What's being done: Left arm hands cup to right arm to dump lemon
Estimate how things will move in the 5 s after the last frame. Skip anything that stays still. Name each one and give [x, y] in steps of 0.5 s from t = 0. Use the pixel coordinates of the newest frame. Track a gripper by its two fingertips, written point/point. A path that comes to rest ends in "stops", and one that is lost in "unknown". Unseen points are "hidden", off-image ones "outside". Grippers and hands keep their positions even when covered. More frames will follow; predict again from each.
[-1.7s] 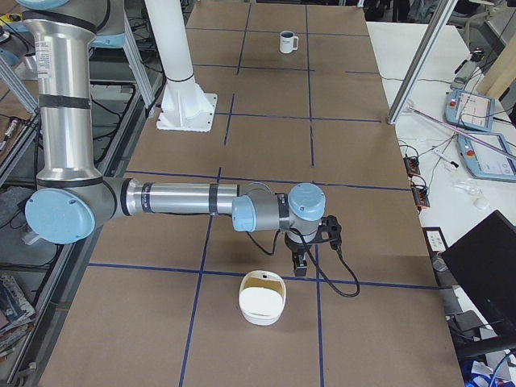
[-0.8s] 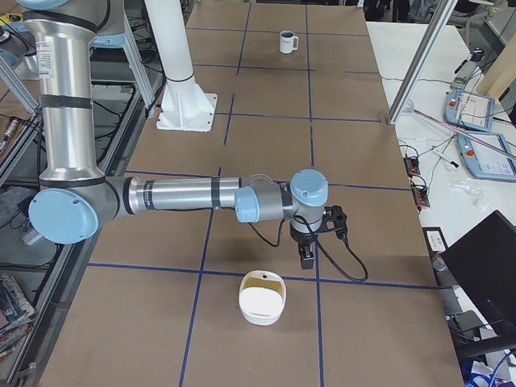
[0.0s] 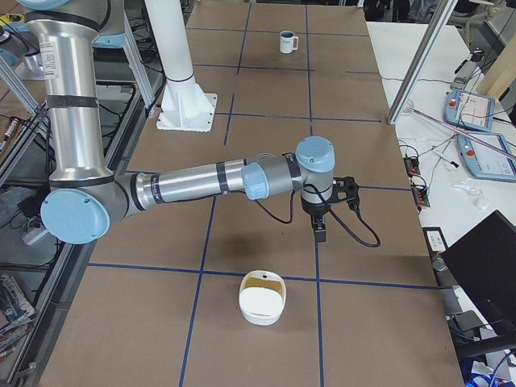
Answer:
white mug: [288, 42] [288, 42] [288, 42] [288, 42] [288, 42] [288, 41] [288, 36] [288, 31] [292, 38] [296, 49] [295, 54]
robot's left gripper: outside outside/[298, 4] [297, 10]/[295, 16] [294, 20]/[293, 26] [290, 27]/[288, 34] [288, 31]/[286, 37] [287, 33]/[287, 34] [286, 24]/[286, 24] [291, 27]/[292, 28] [289, 44]/[289, 44] [286, 49]/[287, 49]
robot's right gripper: [314, 214]/[319, 240] [313, 203]/[320, 228] [312, 203]/[319, 228] [311, 205]/[318, 229] [309, 207]/[315, 232] [307, 208]/[314, 233] [306, 210]/[312, 235] [307, 207]/[314, 232] [314, 181]/[327, 202] [317, 140]/[335, 155] [316, 95]/[334, 106]

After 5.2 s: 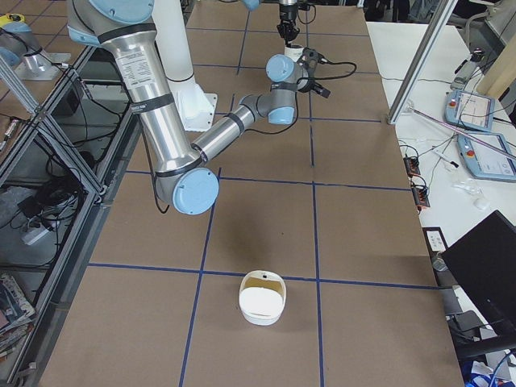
white mug: [294, 56] [296, 62] [296, 66] [292, 66] [289, 67] [288, 66] [288, 66] [288, 68] [288, 70] [294, 78] [313, 100]
robot's left gripper: [288, 51]/[288, 51] [291, 57]/[291, 57] [288, 59]/[289, 59] [283, 60]/[283, 61] [281, 60]/[282, 60] [281, 59]/[281, 59] [280, 58]/[281, 59] [280, 58]/[281, 58] [277, 55]/[284, 56] [279, 51]/[286, 55] [288, 44]/[288, 52]
robot's right gripper: [307, 83]/[325, 93] [287, 69]/[305, 76] [280, 68]/[297, 73] [279, 68]/[296, 73] [279, 69]/[296, 73] [279, 68]/[296, 73] [279, 68]/[296, 73] [279, 68]/[296, 73] [280, 70]/[295, 75] [284, 76]/[299, 82] [305, 88]/[316, 101]

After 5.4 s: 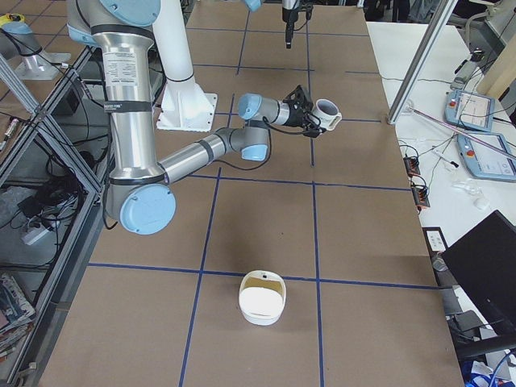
white mug: [327, 115] [311, 156] [295, 196] [281, 225] [268, 253] [273, 245] stops
yellow-green lemon: hidden hidden [291, 198] [277, 225] [264, 251] hidden hidden hidden hidden hidden hidden
robot's right gripper: [317, 114]/[324, 130] [310, 147]/[316, 167] [289, 191]/[294, 215] [267, 228]/[269, 255] [271, 235]/[269, 259] [277, 228]/[274, 247] [280, 228]/[275, 242] [270, 234]/[267, 243] [273, 236]/[269, 240] [275, 237]/[271, 237] [274, 238]/[271, 235]

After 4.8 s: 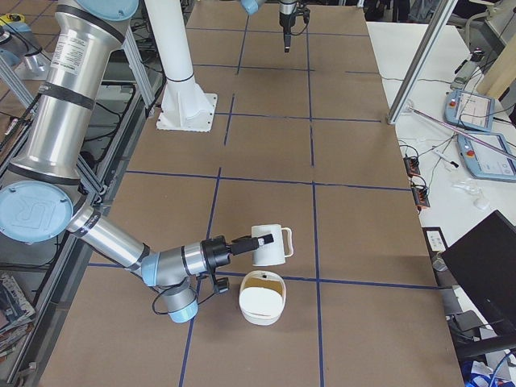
white mug: [269, 245] [269, 246] [268, 246] [267, 245] [267, 245] [266, 247] [264, 250] [261, 253] [259, 255] [266, 250] [279, 223]
robot's right gripper: [275, 237]/[271, 236] [274, 239]/[271, 236] [274, 241]/[271, 234] [274, 241]/[270, 231] [273, 242]/[269, 230] [273, 243]/[269, 232] [270, 246]/[268, 240] [266, 244]/[266, 249] [261, 239]/[263, 258] [267, 234]/[270, 262] [279, 213]/[285, 239]

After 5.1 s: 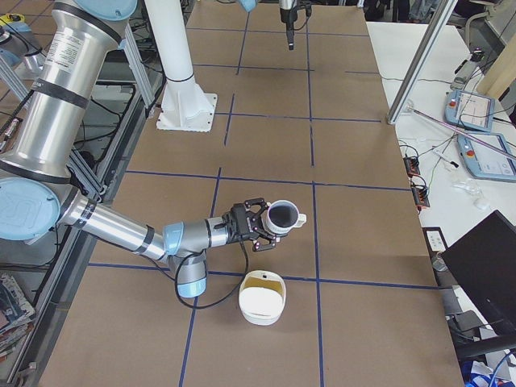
white mug: [281, 219] [298, 180] [314, 142] [326, 108] [317, 91] [307, 82] [299, 79] [294, 76] [293, 74] [292, 72] [290, 70]
robot's left gripper: [291, 42]/[291, 51] [292, 40]/[292, 48] [292, 50]/[291, 56] [292, 50]/[293, 57] [291, 52]/[297, 57] [292, 54]/[298, 58] [292, 54]/[298, 57] [292, 55]/[297, 58] [290, 57]/[296, 60] stops
robot's right gripper: [281, 208]/[287, 233] [303, 159]/[312, 180] [320, 128]/[333, 141] [320, 107]/[330, 116] [313, 92]/[321, 99] [304, 84]/[311, 90] [294, 81]/[303, 88] [288, 75]/[297, 83] [287, 74]/[297, 81] stops

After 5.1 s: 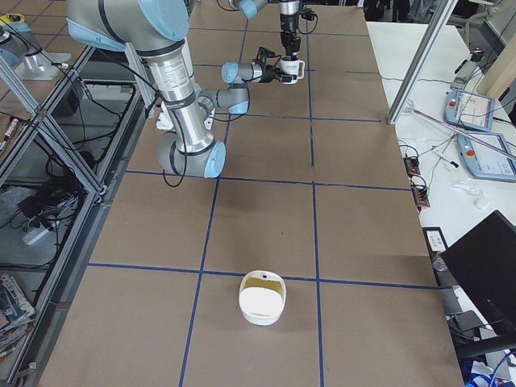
white mug: [290, 70] [290, 70] [290, 70] [290, 70] [290, 70] [290, 70] [290, 70] [290, 70] [303, 62] [312, 52] [311, 41]
robot's left gripper: [288, 59]/[293, 62] [286, 60]/[291, 63] [284, 62]/[288, 65] [284, 63]/[287, 65] [284, 63]/[287, 65] [284, 63]/[284, 63] [284, 63]/[284, 64] [285, 64]/[285, 64] [294, 61]/[295, 61] [311, 45]/[311, 45] [306, 33]/[306, 33]
robot's right gripper: [286, 72]/[296, 78] [286, 72]/[296, 77] [286, 71]/[296, 76] [286, 71]/[296, 77] [286, 72]/[296, 77] [285, 72]/[296, 78] [284, 73]/[295, 78] [282, 73]/[293, 79] [282, 72]/[293, 78] [281, 73]/[291, 80] [304, 85]/[314, 93]

